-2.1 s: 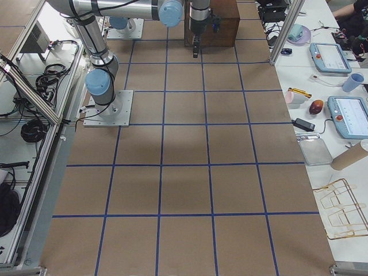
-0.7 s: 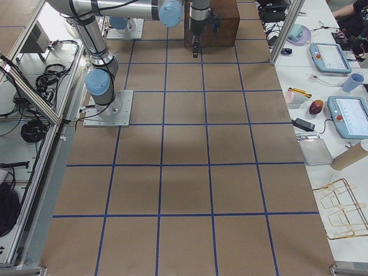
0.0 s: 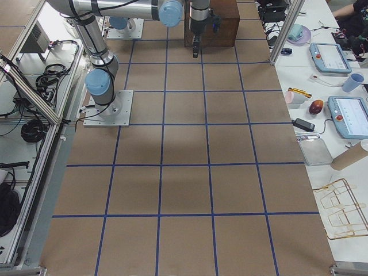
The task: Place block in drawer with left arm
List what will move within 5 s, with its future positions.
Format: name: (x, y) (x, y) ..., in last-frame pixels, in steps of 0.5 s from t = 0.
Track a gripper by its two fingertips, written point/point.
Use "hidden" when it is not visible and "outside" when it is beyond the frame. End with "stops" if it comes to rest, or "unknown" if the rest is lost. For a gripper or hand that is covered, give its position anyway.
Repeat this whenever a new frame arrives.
robot's left gripper: outside outside outside outside outside outside outside outside outside/(203, 2) (201, 2)/(202, 3) (201, 4)/(202, 6)

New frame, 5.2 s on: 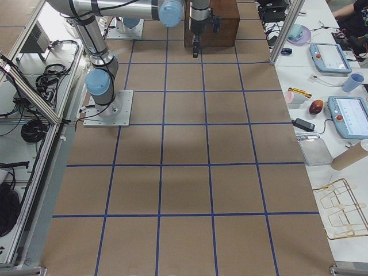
robot's left gripper: (201, 5)/(202, 6) (201, 6)/(202, 7) (202, 5)/(202, 6) (201, 4)/(202, 5) (200, 2)/(201, 4) (200, 1)/(201, 3) outside/(200, 2) outside/(199, 1) stops

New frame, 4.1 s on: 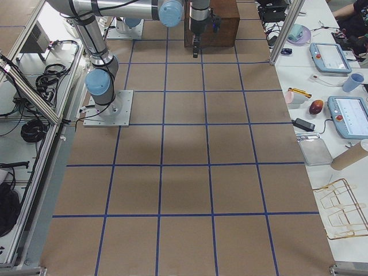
robot's left gripper: outside/(199, 0) outside outside outside outside outside outside outside outside outside outside

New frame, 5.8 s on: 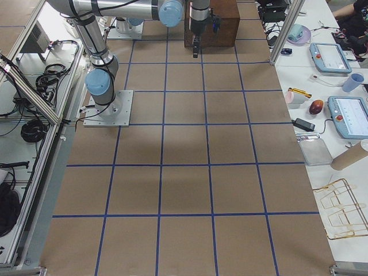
robot's left gripper: outside outside outside outside outside/(196, 0) outside outside outside outside outside outside

